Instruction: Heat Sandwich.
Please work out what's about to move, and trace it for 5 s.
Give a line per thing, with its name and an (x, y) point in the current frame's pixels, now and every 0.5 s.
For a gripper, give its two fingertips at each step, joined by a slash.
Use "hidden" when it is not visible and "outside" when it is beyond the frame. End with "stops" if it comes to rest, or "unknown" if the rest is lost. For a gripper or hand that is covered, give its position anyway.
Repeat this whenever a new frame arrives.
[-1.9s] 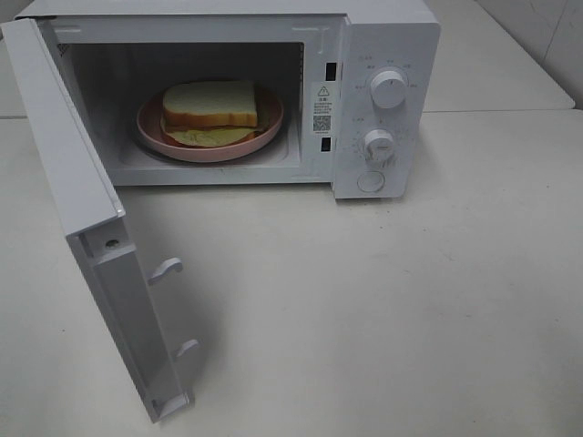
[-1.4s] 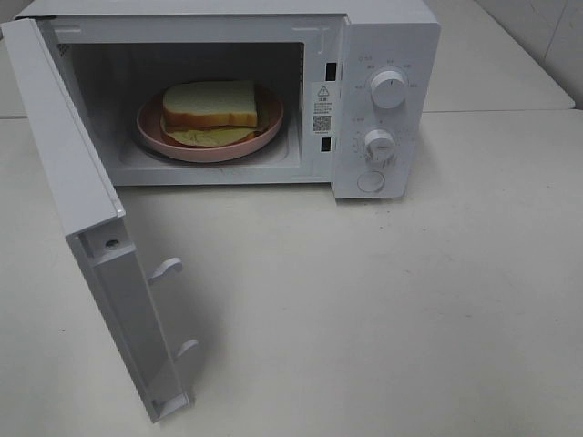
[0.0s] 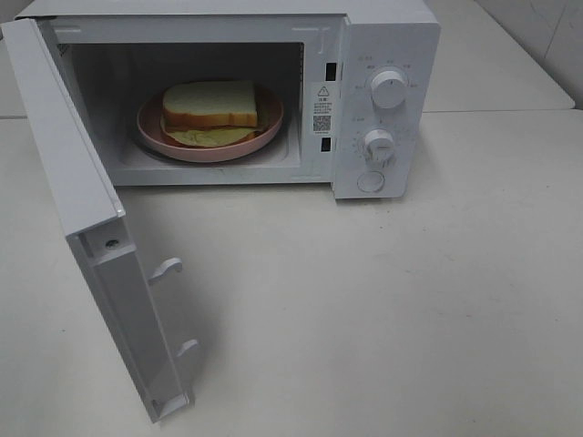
white microwave door: (91, 200) (91, 200) (91, 200) (91, 200) (91, 200) (91, 200) (91, 200) (91, 200) (91, 200) (106, 195) (143, 171)

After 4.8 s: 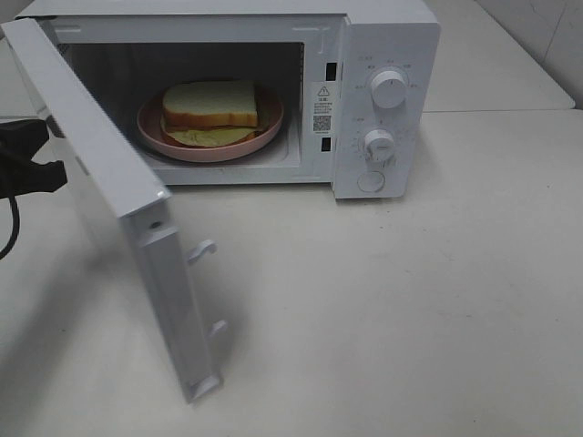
white microwave door: (117, 191) (182, 141) (189, 123) (189, 119) (189, 115) stops
left gripper: (44, 127)/(47, 133) (112, 116)/(117, 122) (169, 96)/(174, 102) (234, 82)/(238, 87) (282, 77)/(287, 83) (287, 75)/(291, 80) (271, 92)/(285, 98) (242, 121)/(271, 129) (183, 164)/(260, 197) (126, 189)/(198, 245) (42, 205)/(106, 248)

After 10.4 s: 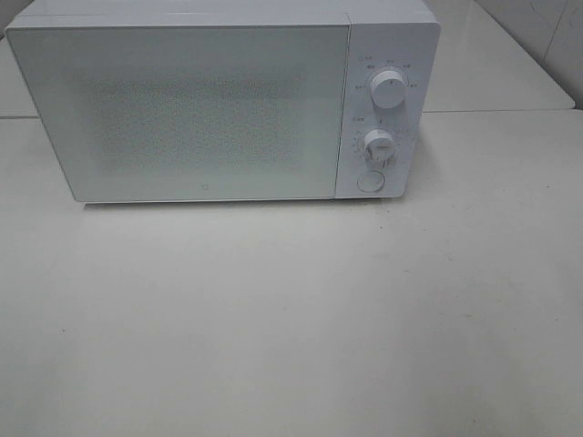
right gripper: outside outside outside (561, 46)/(581, 53) (528, 106)/(575, 110) (465, 149)/(533, 152) (405, 185)/(490, 186) (382, 168)/(465, 169) (375, 155)/(448, 155) (362, 143)/(430, 143) (348, 143)/(413, 143)

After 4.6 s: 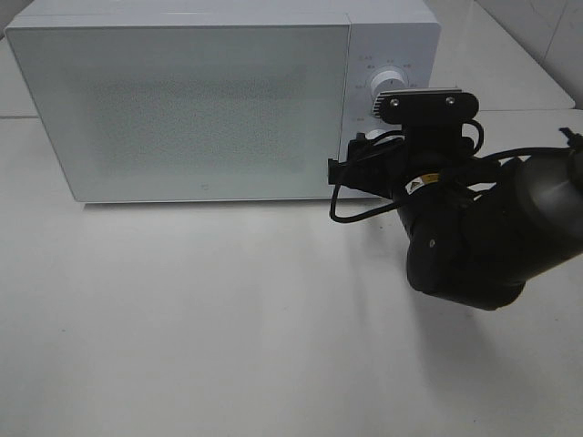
right gripper: (359, 141)/(426, 141) (350, 143)/(410, 143) (362, 145)/(396, 145) (365, 145)/(394, 146) (366, 142)/(393, 150) (371, 135)/(387, 157) (378, 132)/(381, 159) (382, 132)/(377, 159) (382, 129)/(374, 165) (377, 125)/(366, 182) (373, 119)/(359, 197)

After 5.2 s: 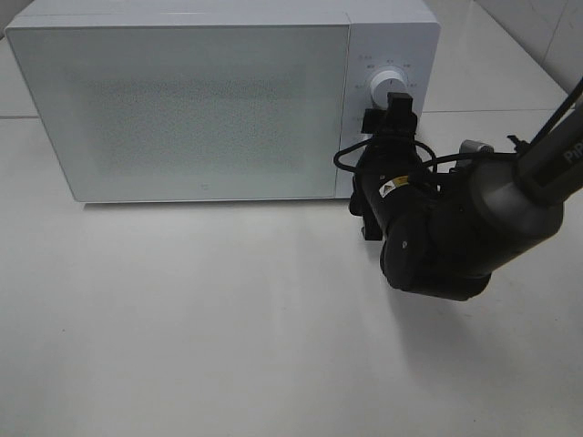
right gripper: (372, 117)/(357, 202) (360, 131)/(367, 217) (323, 193)/(342, 199) (323, 257)/(340, 223) (417, 304)/(455, 255) (507, 337)/(567, 275) outside outside outside outside outside

